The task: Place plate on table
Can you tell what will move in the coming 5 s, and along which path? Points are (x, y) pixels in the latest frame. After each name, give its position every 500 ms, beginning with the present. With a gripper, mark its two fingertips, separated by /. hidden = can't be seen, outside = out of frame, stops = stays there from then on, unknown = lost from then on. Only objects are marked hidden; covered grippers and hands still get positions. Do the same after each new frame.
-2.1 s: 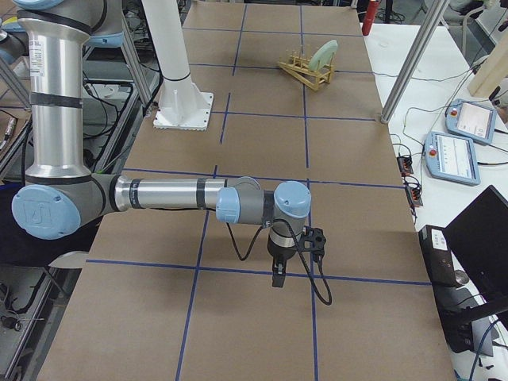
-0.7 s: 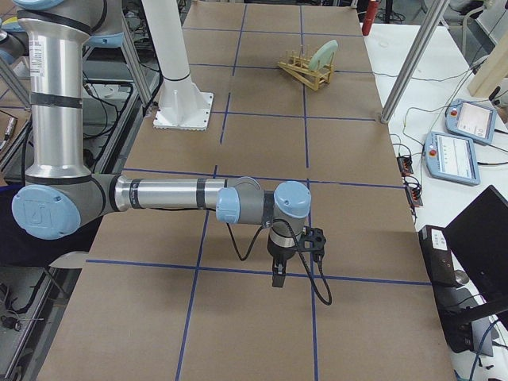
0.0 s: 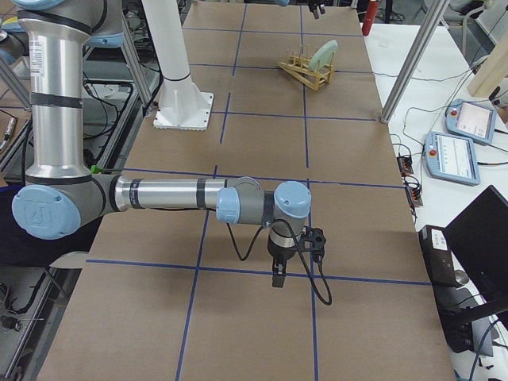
pale green plate: (323, 56) (323, 56) (323, 56) (323, 56) (323, 55) (323, 54) (322, 50) (326, 40) (322, 36) (313, 37) (304, 37)
robot's left gripper: (317, 22)/(322, 17) (317, 39)/(325, 31) (321, 48)/(329, 40) (324, 50)/(330, 45) (327, 50)/(329, 48) (328, 47)/(328, 46) (325, 41)/(325, 41) (329, 30)/(329, 29) (333, 19)/(334, 19) (331, 13)/(332, 13) (310, 31)/(310, 31)

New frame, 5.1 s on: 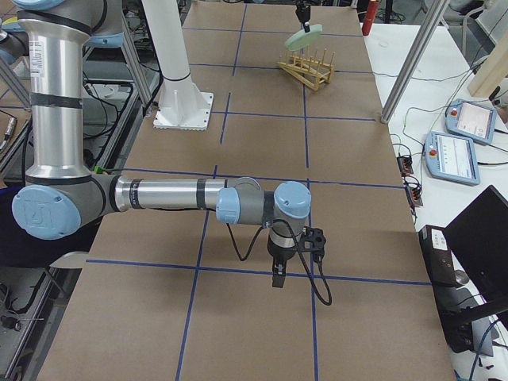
pale green plate: (303, 37) (296, 53) (289, 69) (283, 81) (279, 85) (276, 89) stops
robot's left gripper: (307, 35)/(307, 35) (290, 61)/(290, 61) (281, 81)/(281, 81) (267, 94)/(267, 94) (264, 94)/(260, 100) (269, 82)/(259, 94) (291, 49)/(285, 59) (309, 9)/(305, 17) outside/(291, 1) outside/(278, 2) outside/(277, 1)

